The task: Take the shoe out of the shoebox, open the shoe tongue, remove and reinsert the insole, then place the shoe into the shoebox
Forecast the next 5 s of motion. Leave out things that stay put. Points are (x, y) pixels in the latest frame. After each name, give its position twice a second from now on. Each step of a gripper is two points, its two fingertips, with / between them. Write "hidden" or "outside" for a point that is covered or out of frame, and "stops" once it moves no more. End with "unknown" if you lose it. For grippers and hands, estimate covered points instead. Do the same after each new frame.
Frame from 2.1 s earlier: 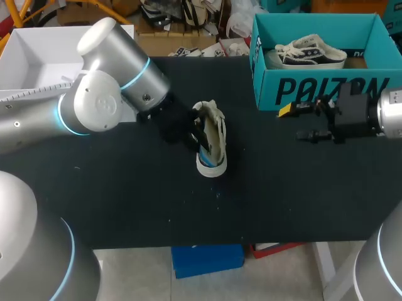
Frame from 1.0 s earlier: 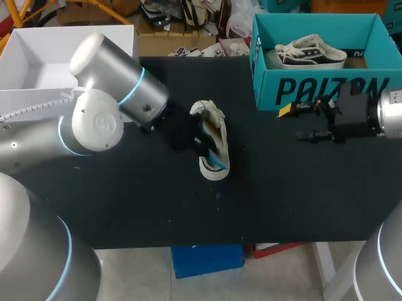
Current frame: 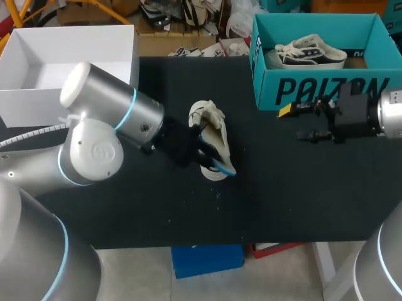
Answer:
robot's left gripper: (222, 161)/(221, 164) (215, 154)/(213, 156) (214, 152)/(212, 154) (214, 137)/(196, 154) (210, 140)/(199, 149) (208, 146)/(208, 147) (215, 151)/(215, 151) (213, 151)/(212, 151) (210, 149)/(209, 150) (205, 144)/(204, 144) (203, 141)/(202, 141)

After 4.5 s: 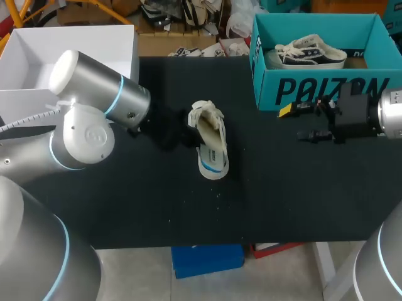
robot's left gripper: (205, 144)/(204, 144) (203, 141)/(202, 141) (207, 138)/(203, 142) (216, 145)/(208, 153) (211, 154)/(209, 156) (209, 151)/(208, 153) (206, 148)/(205, 149) (211, 142)/(205, 149) (213, 114)/(195, 138) (215, 95)/(199, 121) (226, 94)/(211, 121)

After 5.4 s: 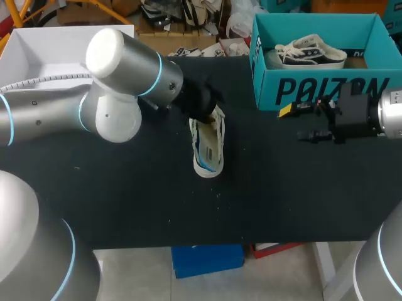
robot's left gripper: (224, 103)/(216, 118) (216, 111)/(213, 118) (215, 114)/(215, 114) (218, 113)/(218, 114) (216, 111)/(216, 112) (214, 107)/(213, 108) (211, 103)/(211, 104) (209, 101)/(209, 102) (212, 96)/(207, 109) (212, 110)/(195, 137) (199, 129)/(178, 153)

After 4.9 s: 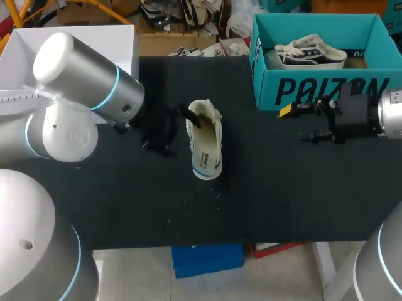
white insole with blue underside: (205, 146) (205, 146) (206, 144) (206, 142) (207, 141) (206, 140) (206, 140) (206, 139) (205, 137) (205, 135) (204, 134)
robot's left gripper: (201, 128)/(180, 152) (201, 134)/(183, 155) (204, 141)/(192, 153) (208, 146)/(199, 155) (206, 148)/(204, 149) (205, 145)/(204, 146) (209, 138)/(202, 145) (218, 144)/(207, 156) (209, 153)/(206, 155) (208, 149)/(206, 151) (205, 146)/(203, 148)

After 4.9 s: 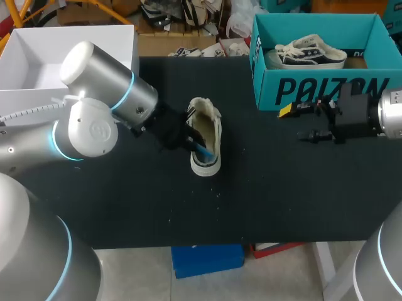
robot's left gripper: (205, 146)/(203, 149) (213, 139)/(204, 149) (209, 132)/(190, 150) (196, 147)/(193, 149) (197, 152)/(197, 152) (201, 157)/(201, 157) (205, 156)/(205, 156) (198, 155)/(198, 155) (198, 157)/(198, 157) (202, 160)/(202, 160) (211, 158)/(211, 158)

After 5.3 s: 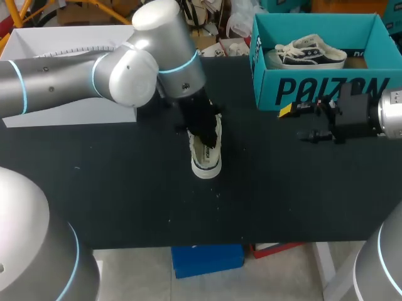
robot's left gripper: (214, 147)/(214, 147) (206, 122)/(206, 122) (186, 101)/(186, 101) (187, 93)/(187, 93) (206, 103)/(206, 103) (210, 122)/(210, 122) (204, 117)/(201, 119) (188, 115)/(178, 122) (196, 119)/(184, 125) (198, 131)/(186, 134) (196, 137)/(187, 139)

